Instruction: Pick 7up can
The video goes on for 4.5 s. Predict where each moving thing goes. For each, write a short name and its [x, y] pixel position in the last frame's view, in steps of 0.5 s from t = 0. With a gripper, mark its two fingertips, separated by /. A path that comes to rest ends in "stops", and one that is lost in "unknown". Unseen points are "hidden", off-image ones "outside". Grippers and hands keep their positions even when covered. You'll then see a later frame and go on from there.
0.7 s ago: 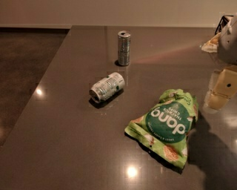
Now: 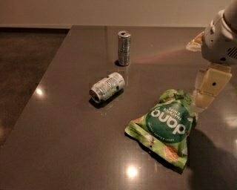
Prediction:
white and green 7up can: [107, 88] [107, 88] [107, 88] [107, 88] [107, 88] [107, 88] [106, 86] [105, 82] [104, 79] [102, 75]
robot gripper: [197, 110]/[187, 47] [167, 106]/[150, 48] [145, 100]/[122, 48] [136, 101]/[111, 55] [127, 106]/[99, 65] [122, 104]/[94, 67] [119, 99]/[94, 68] [116, 93]/[97, 68] [113, 87]/[100, 68] [113, 82]/[99, 63]

